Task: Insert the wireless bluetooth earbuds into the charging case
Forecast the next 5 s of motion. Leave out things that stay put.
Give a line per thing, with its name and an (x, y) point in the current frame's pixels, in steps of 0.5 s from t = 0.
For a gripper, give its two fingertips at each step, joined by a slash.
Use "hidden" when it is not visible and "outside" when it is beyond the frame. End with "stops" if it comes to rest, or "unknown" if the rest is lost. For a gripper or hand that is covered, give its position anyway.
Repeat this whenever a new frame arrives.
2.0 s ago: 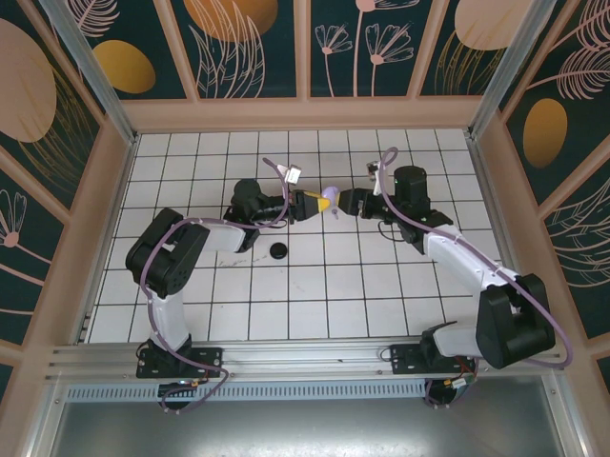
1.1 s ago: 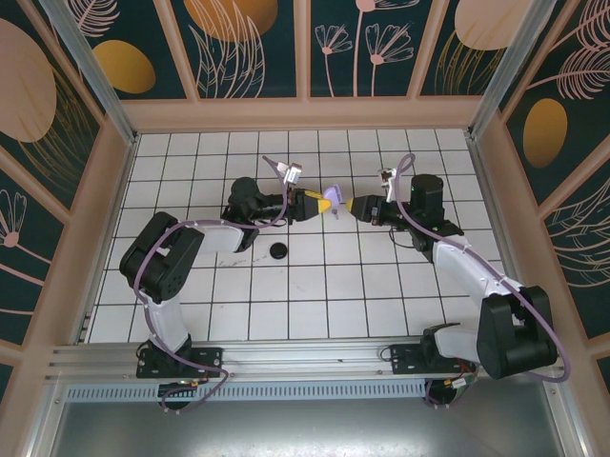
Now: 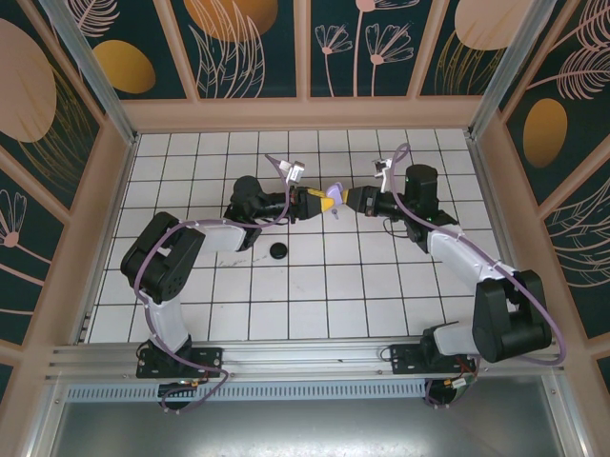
purple charging case: (335, 193) (337, 189) (340, 186) (337, 189) (330, 197) (326, 203) (326, 202) (324, 201) stops
robot's left gripper: (332, 200)/(332, 202) (333, 198)/(333, 199) (333, 196)/(336, 202) (325, 181)/(331, 193) (319, 205)/(322, 217) (320, 207)/(322, 218) (317, 198)/(319, 209) stops
robot's right gripper: (342, 194)/(346, 195) (342, 193)/(343, 193) (347, 187)/(347, 187) (349, 187)/(349, 187) (338, 198)/(339, 198) (335, 201)/(335, 201) (334, 202)/(334, 202) (332, 198)/(332, 198) (325, 196)/(325, 196) stops

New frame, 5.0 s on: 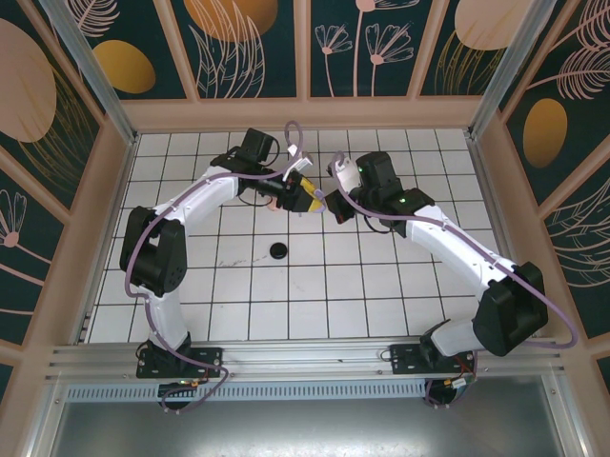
purple charging case: (319, 200) (320, 199) (320, 199) (315, 193) (288, 171) (255, 158) (246, 155) stops
robot's left gripper: (319, 196)/(320, 204) (318, 199)/(319, 208) (319, 197)/(320, 204) (318, 201)/(319, 204) (286, 173)/(289, 176) (254, 163)/(259, 165) (245, 159)/(250, 161) stops
robot's right gripper: (327, 199)/(327, 199) (329, 198)/(329, 198) (329, 198)/(329, 198) (326, 195)/(338, 189) (346, 176)/(361, 174) (313, 200)/(326, 200) (297, 204)/(309, 203) (294, 208)/(305, 206) (292, 212)/(302, 210) (295, 211)/(302, 209) (298, 209)/(301, 209)

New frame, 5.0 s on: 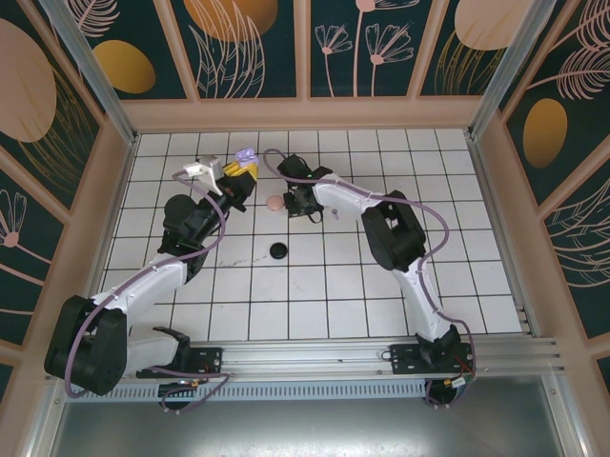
purple charging case: (246, 157) (260, 169) (290, 189) (294, 187) (295, 186) (296, 185) (298, 184) (299, 182) (296, 175) (293, 172) (292, 173)
purple earbud: hidden hidden hidden (299, 184) (296, 185) (296, 186) hidden hidden (292, 176) stops
robot's left gripper: (247, 163)/(252, 165) (260, 174)/(265, 177) (289, 193)/(293, 199) (297, 191)/(300, 197) (299, 189)/(302, 196) (301, 189)/(304, 195) (302, 188)/(305, 194) (304, 187)/(307, 193) (297, 178)/(301, 183) (293, 176)/(297, 181) (292, 177)/(296, 183)
robot's right gripper: (298, 209)/(301, 209) (319, 175)/(323, 175) (321, 165)/(325, 164) (300, 186)/(303, 184) (300, 183)/(303, 181) (299, 182)/(302, 180) (298, 183)/(301, 181) (292, 189)/(305, 181) (335, 147)/(357, 142) (337, 195)/(352, 196) (329, 209)/(341, 208)

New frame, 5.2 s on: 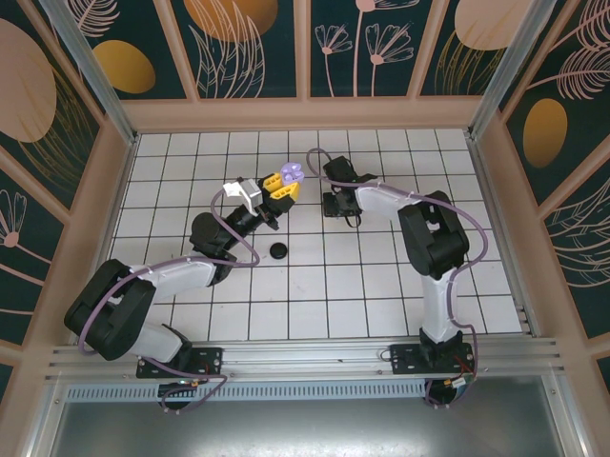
robot's right gripper: (330, 209)/(341, 209) (331, 210)/(340, 210) (335, 210)/(339, 209) (340, 176)/(344, 176) (323, 158)/(328, 157) (312, 170)/(317, 170) (309, 167)/(314, 166) (304, 169)/(309, 169) (303, 170)/(308, 169) (302, 174)/(306, 173) (294, 165)/(314, 161)

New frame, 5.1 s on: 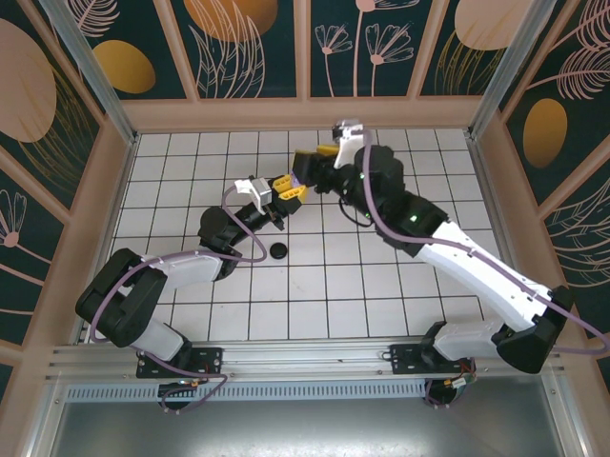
purple charging case: (300, 177) (304, 181) (304, 190) (309, 204) (314, 215) hidden (307, 222) stops
robot's left gripper: (301, 180)/(305, 186) (304, 184)/(308, 190) (307, 188)/(310, 193) (317, 180)/(320, 183) (311, 219)/(315, 217) (302, 221)/(316, 217) (257, 175)/(290, 173) (160, 203)/(197, 197) (164, 215)/(199, 211) (164, 209)/(198, 205) (164, 208)/(198, 204)
robot's right gripper: (297, 153)/(318, 150) (298, 141)/(303, 141) (302, 174)/(304, 174) (361, 175)/(371, 178) (356, 190)/(368, 195) (352, 179)/(372, 186) (391, 166)/(424, 179) (417, 201)/(450, 211) (419, 209)/(452, 217) (415, 205)/(447, 211) (414, 205)/(446, 210)

